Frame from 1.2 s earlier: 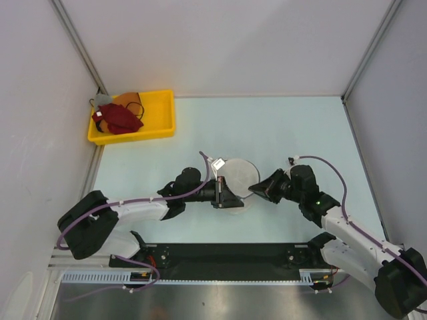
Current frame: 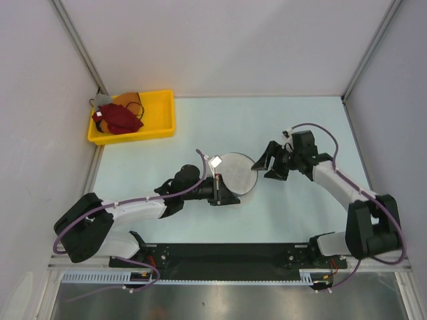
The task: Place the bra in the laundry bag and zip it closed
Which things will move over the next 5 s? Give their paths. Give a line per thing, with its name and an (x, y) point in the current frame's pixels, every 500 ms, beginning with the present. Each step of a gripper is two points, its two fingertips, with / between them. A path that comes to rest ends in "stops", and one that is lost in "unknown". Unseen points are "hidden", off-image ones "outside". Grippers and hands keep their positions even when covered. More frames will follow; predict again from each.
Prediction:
white mesh laundry bag: (237, 177) (238, 179) (238, 184) (239, 179) (229, 180) (230, 180) (229, 180) (227, 179) (228, 172) (236, 179) (234, 179)
robot's left gripper: (240, 201)/(240, 201) (241, 203)/(241, 203) (240, 203)/(240, 203) (218, 189)/(218, 189) (233, 201)/(233, 201) (236, 201)/(236, 201) (235, 201)/(235, 201) (210, 194)/(210, 194) (203, 200)/(205, 199) (197, 187)/(205, 189) (186, 183)/(190, 190)
robot's right gripper: (252, 168)/(264, 175) (245, 183)/(253, 190) (247, 187)/(247, 187) (251, 181)/(251, 181) (234, 160)/(241, 164) (246, 177)/(257, 183) (242, 186)/(242, 186) (245, 184)/(245, 184) (246, 169)/(247, 169) (256, 162)/(271, 169) (267, 194)/(281, 201)

